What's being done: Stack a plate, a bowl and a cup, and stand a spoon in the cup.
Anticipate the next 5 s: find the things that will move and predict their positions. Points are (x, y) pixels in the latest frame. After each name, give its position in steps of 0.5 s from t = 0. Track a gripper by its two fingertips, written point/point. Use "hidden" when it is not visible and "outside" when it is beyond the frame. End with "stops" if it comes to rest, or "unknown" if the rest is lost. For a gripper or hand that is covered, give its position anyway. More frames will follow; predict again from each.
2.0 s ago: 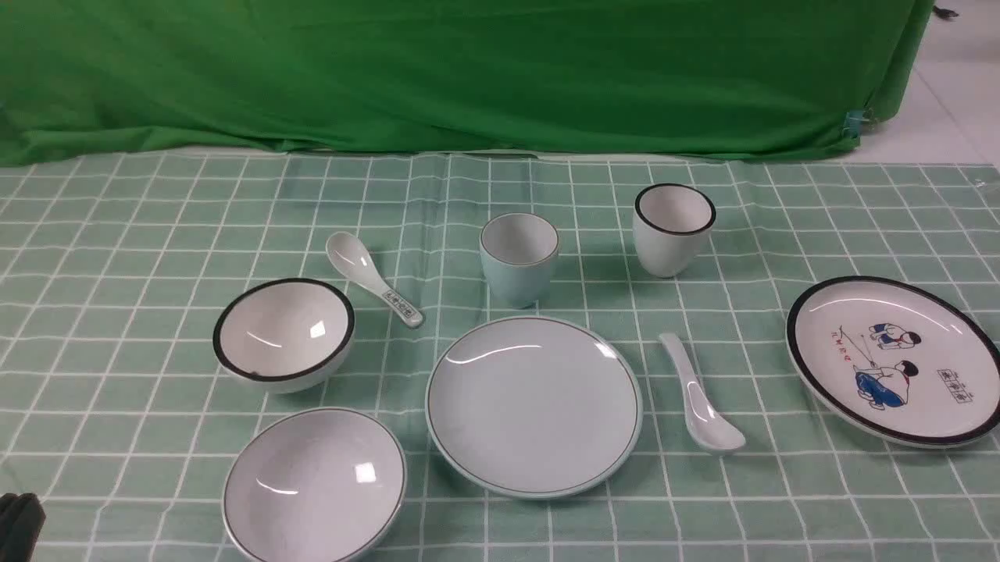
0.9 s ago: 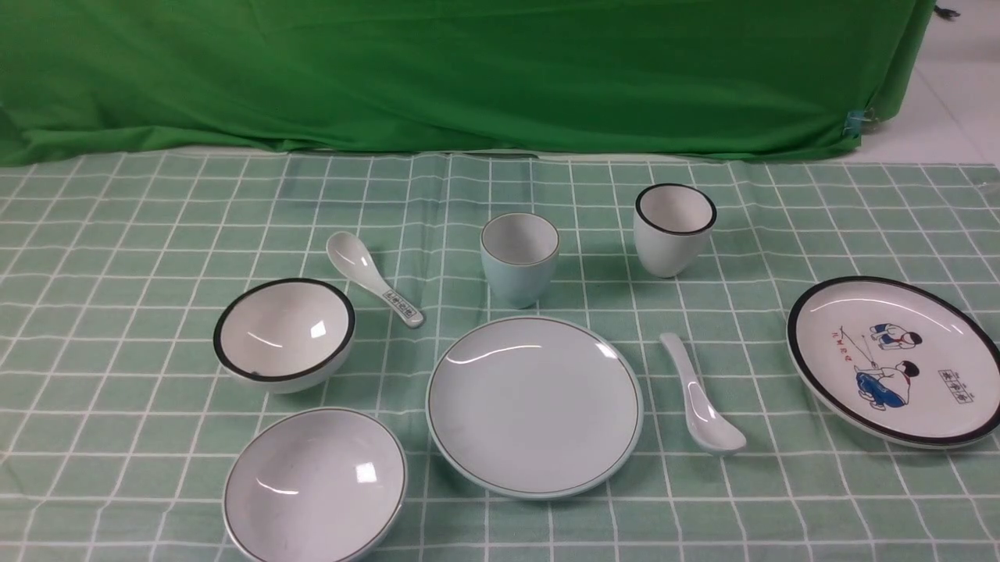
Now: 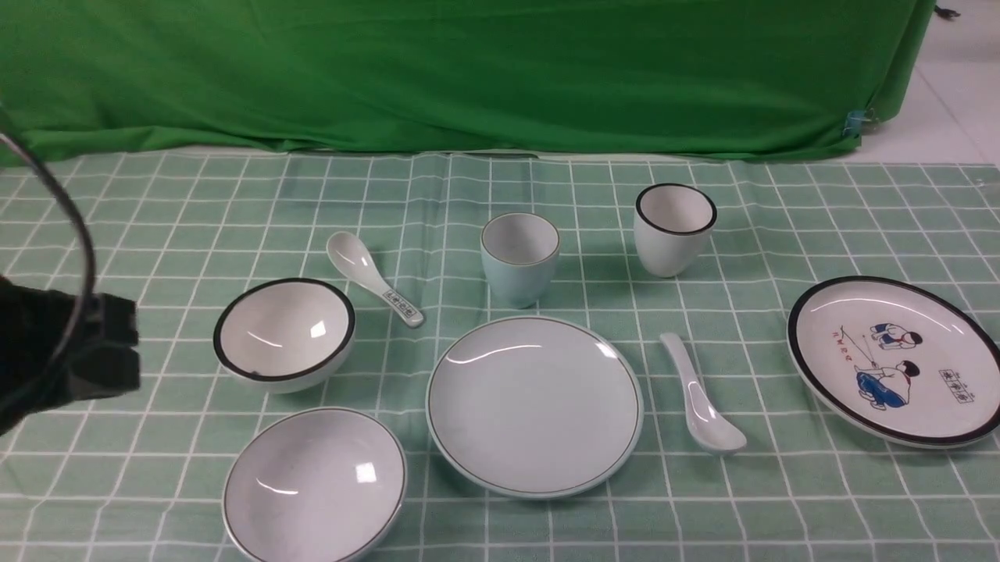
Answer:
pale blue bowl: (314, 487) (314, 487) (314, 487) (350, 407) (536, 373) (537, 389) stops
pale blue cup: (519, 259) (519, 259) (519, 259) (519, 259) (519, 259) (519, 259) (519, 259) (518, 242) (517, 192) (537, 331) (534, 357)
robot's left gripper: (81, 349)/(83, 349) (236, 425)/(241, 426) (226, 428)/(294, 442) (265, 384)/(268, 385) (463, 341)/(466, 342) (470, 349)/(481, 352) (459, 195)/(512, 200) (456, 233)/(502, 236) (476, 188)/(479, 188) (491, 293)/(495, 294) (492, 328)/(496, 329)
robot's right gripper: outside (958, 374)/(963, 372) (919, 347)/(924, 345) (918, 343)/(926, 339) (915, 348)/(926, 343) (915, 349)/(927, 343) (915, 357)/(930, 350) (914, 357)/(932, 349) (913, 357)/(932, 348) (912, 356)/(932, 347) (909, 340)/(929, 331)

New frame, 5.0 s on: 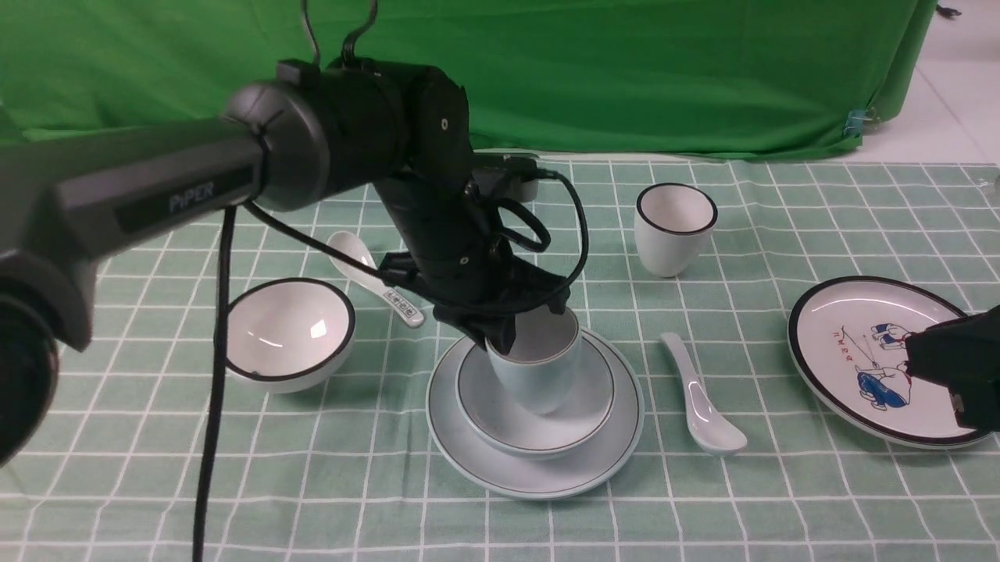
plain pale ceramic spoon: (702, 398) (702, 398) (702, 398) (702, 398) (702, 398) (648, 365) (595, 332) (542, 300) (533, 325) stops
robot's left gripper: (492, 328)/(496, 329) (491, 335)/(499, 337) (459, 270)/(485, 279) (328, 307)/(330, 307) (236, 315)/(238, 315) (224, 318)/(226, 318) (241, 290)/(242, 290) (226, 281)/(227, 282) (224, 280)/(226, 280) (241, 247)/(243, 248) (240, 244)/(242, 244)
robot's right gripper: (909, 340)/(929, 331) (905, 340)/(925, 331) (850, 306)/(874, 298) (690, 326)/(735, 310) (641, 364)/(684, 353) (666, 354)/(683, 348) (527, 152)/(548, 145) (509, 223)/(530, 213) (492, 281)/(527, 262) (819, 188)/(824, 185) outside

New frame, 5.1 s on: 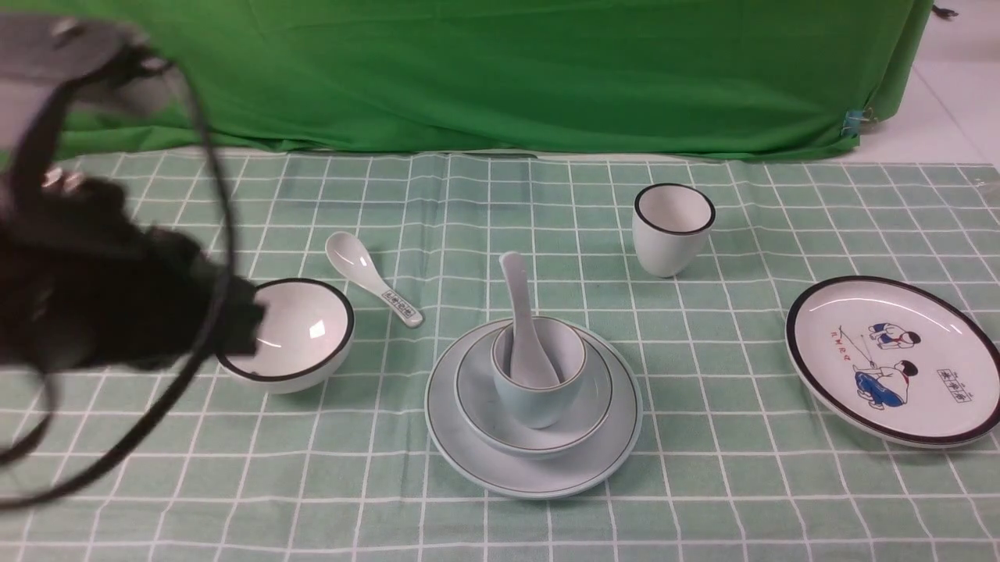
robot's left gripper: (211, 263)/(212, 263) (39, 422)/(41, 423) (31, 438)/(33, 438) (6, 471)/(8, 471) (28, 503)/(30, 503) stops

